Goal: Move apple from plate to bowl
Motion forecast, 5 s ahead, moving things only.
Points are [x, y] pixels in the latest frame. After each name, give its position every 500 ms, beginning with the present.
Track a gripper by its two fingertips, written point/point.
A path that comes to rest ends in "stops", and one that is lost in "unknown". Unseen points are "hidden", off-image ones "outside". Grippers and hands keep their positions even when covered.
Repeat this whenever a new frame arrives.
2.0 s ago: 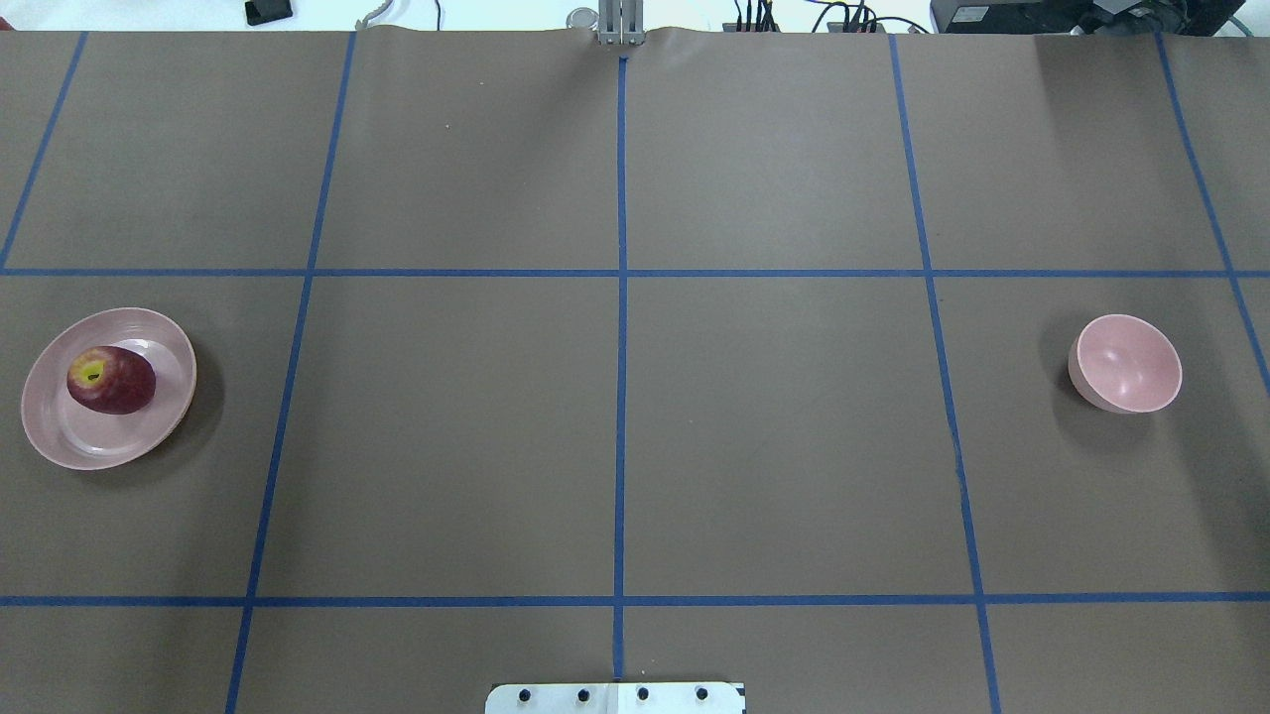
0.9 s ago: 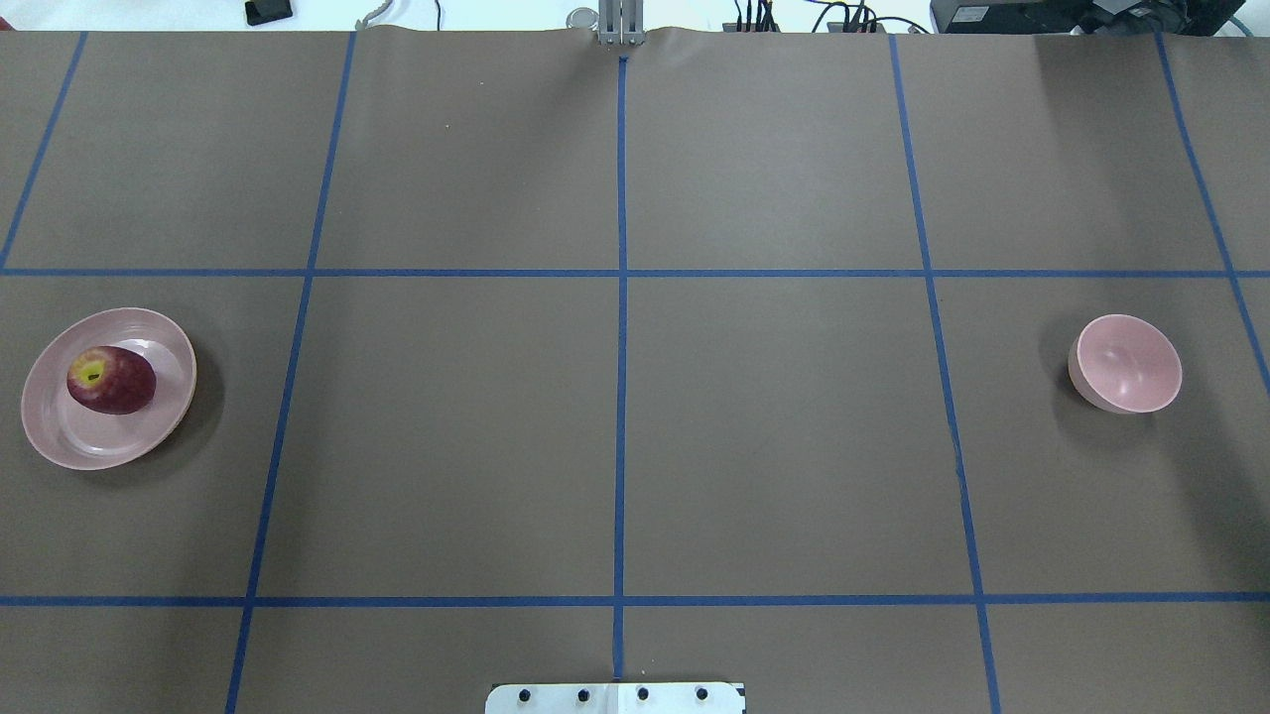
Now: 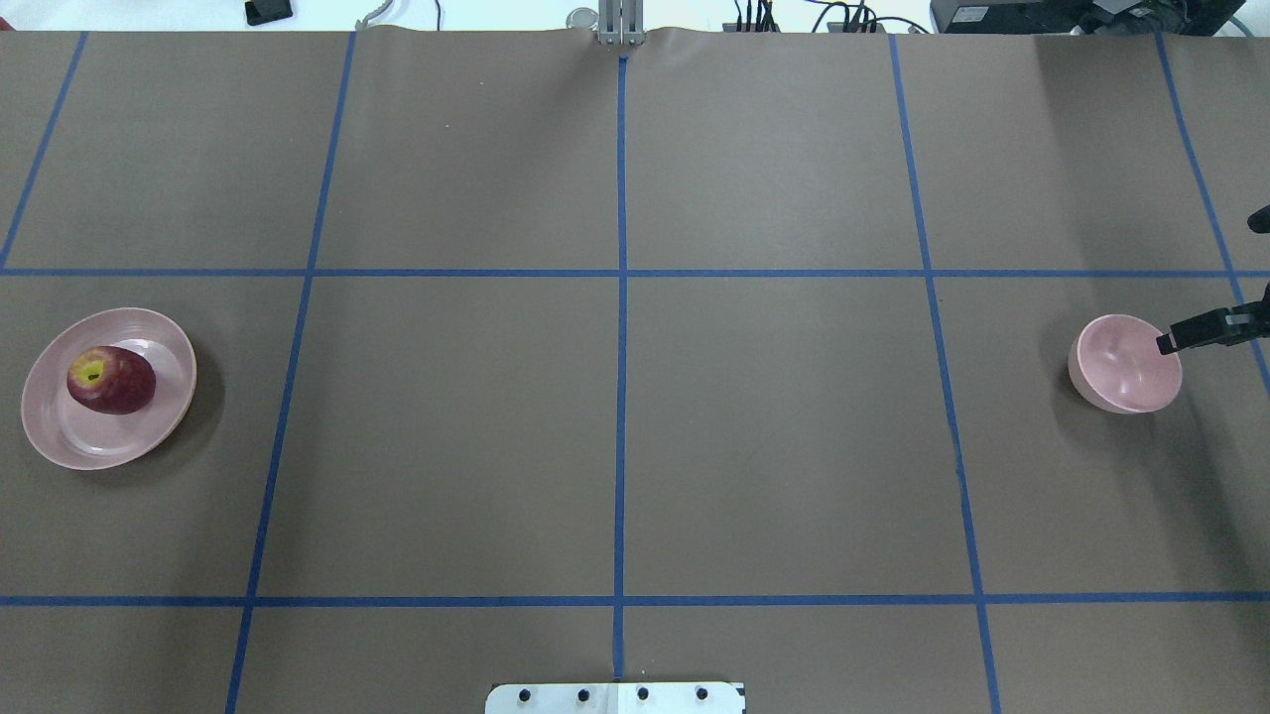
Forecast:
small pink bowl: [1125, 363] [1128, 366] [1098, 342] [1018, 302] [803, 285] [663, 345] [619, 371] stops
robot's right gripper: [1160, 346]/[1221, 337] [1155, 362]/[1182, 357] [1157, 355]/[1159, 355] [1063, 294]/[1065, 294] [842, 298]/[845, 298] [706, 357]/[709, 357] [668, 381]/[670, 381] [652, 374]/[676, 379] [680, 278]/[754, 295] [887, 204]/[960, 210] [1152, 255]/[1222, 242]

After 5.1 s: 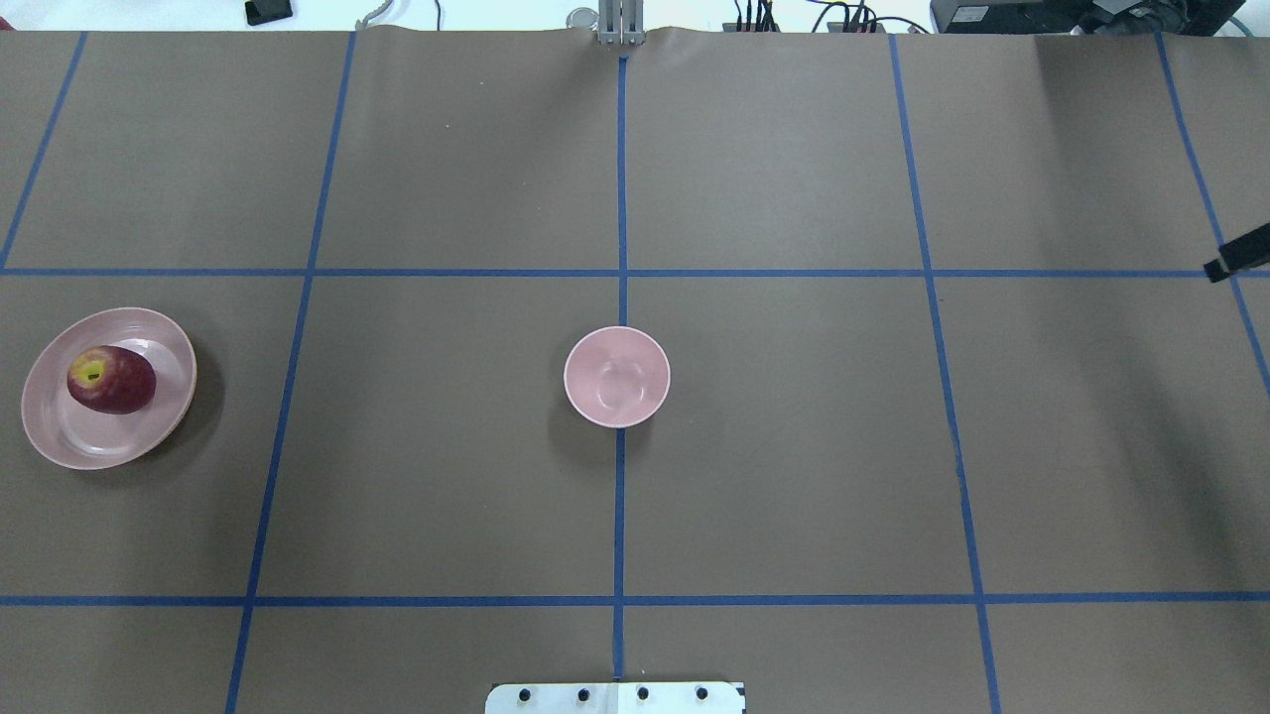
red apple: [111, 379] [111, 379] [111, 379] [111, 379] [111, 379] [117, 379] [148, 362] [273, 354] [439, 368] [560, 364] [606, 368]
robot's left gripper: outside outside/[57, 340] [39, 342]/[104, 365] [60, 355]/[123, 381] [82, 361]/[143, 385] [99, 367]/[156, 389] [125, 357]/[176, 377] [252, 339]/[311, 348] [425, 358]/[492, 361] [540, 359]/[608, 355] [596, 367]/[661, 362]
robot's right gripper: [1210, 272]/outside outside outside stops

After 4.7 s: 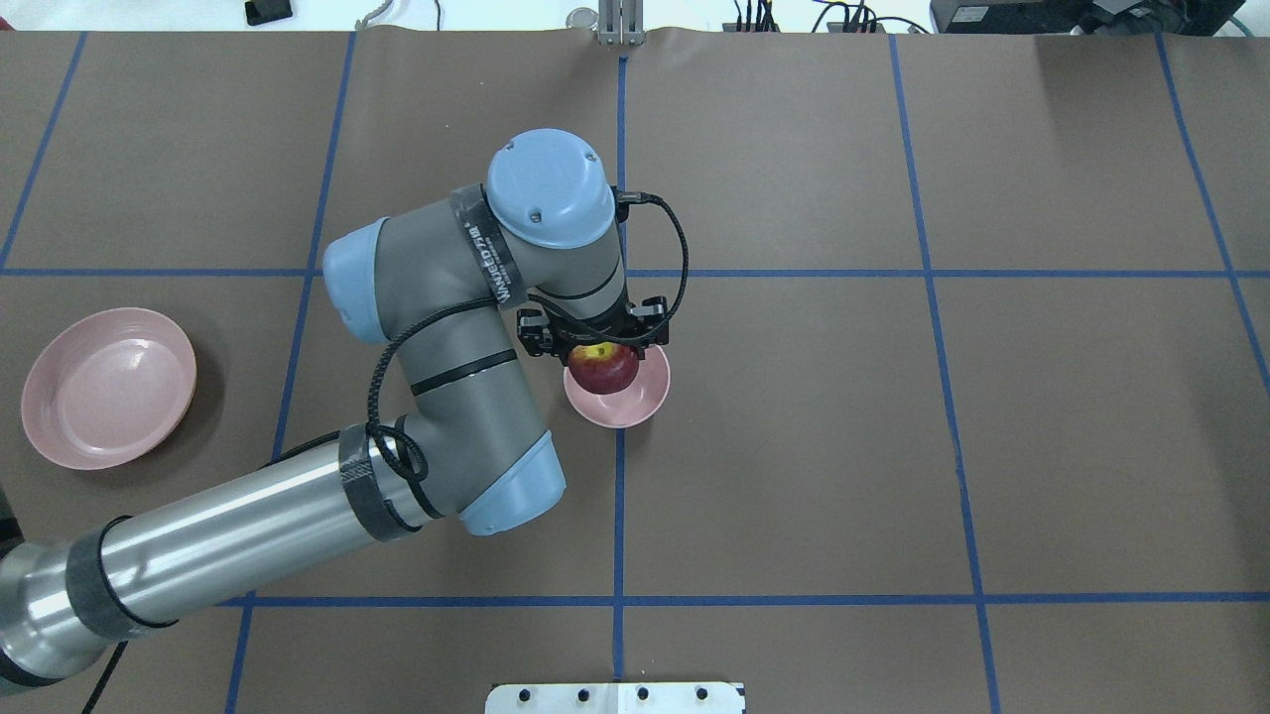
robot's left gripper: [572, 359]/[639, 354] [596, 371]/[660, 366] [586, 375]/[650, 372] [584, 376]/[649, 372] [582, 374]/[656, 369] [550, 367]/[627, 364] [414, 343]/[492, 353] [186, 292]/[263, 310] outside outside outside

